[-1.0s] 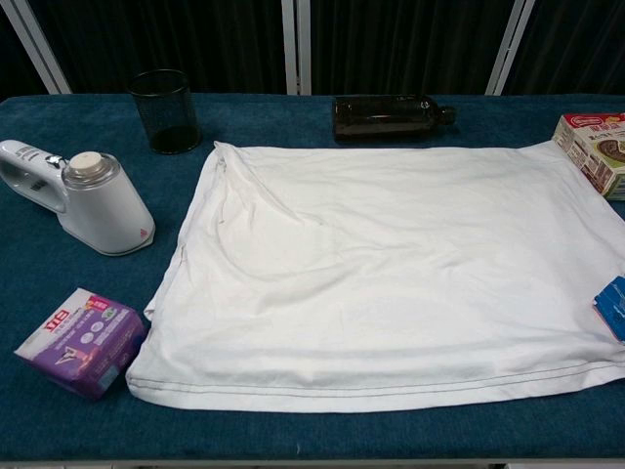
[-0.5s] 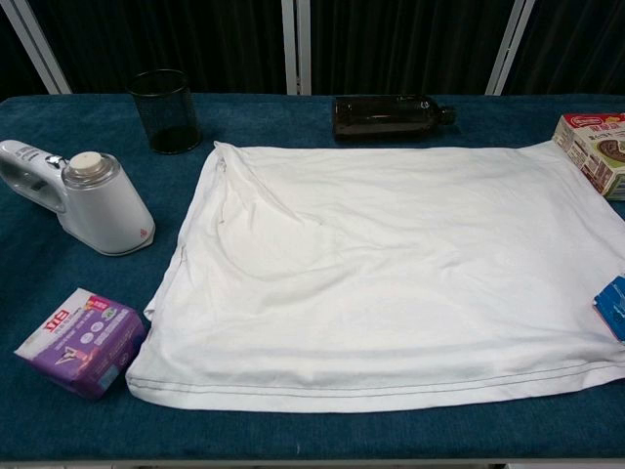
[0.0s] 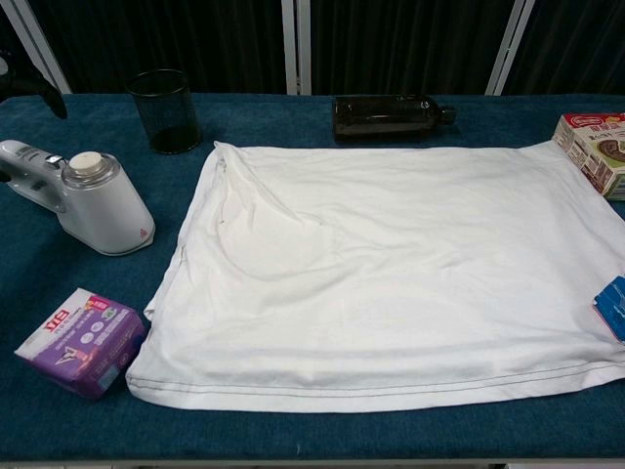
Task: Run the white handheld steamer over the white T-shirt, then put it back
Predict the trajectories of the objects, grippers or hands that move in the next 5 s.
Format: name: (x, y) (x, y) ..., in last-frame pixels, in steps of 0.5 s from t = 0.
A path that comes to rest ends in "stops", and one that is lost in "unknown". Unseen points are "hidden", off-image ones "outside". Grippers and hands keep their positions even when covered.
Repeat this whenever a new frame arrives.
white handheld steamer: (84, 199) (84, 199) (84, 199) (84, 199) (81, 202) (81, 197) (93, 156) (183, 147) (258, 178) (311, 211) (272, 189)
robot's left hand: (44, 143) (63, 181) (68, 198) (67, 206) (58, 228) (64, 189) (53, 148) (150, 122) (240, 147) (291, 180) (258, 162)

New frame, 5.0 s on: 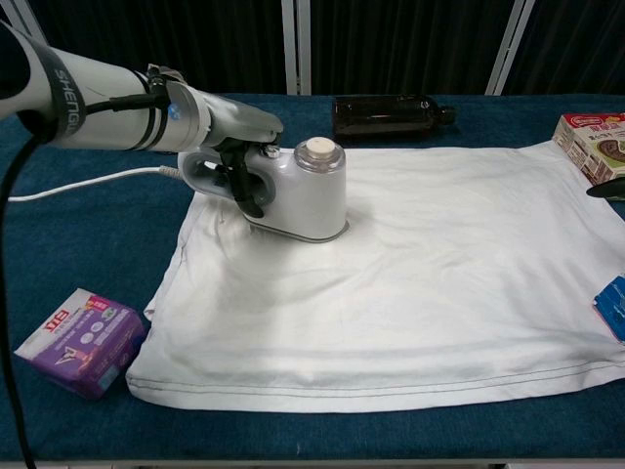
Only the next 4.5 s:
white handheld steamer: (272, 189) (264, 158) (319, 200) (294, 186) (236, 153) (183, 136) (100, 166) (89, 179) stops
robot's left hand: (258, 162) (240, 141) (313, 179) (281, 169) (218, 137) (183, 112) (77, 155) (96, 167) outside outside

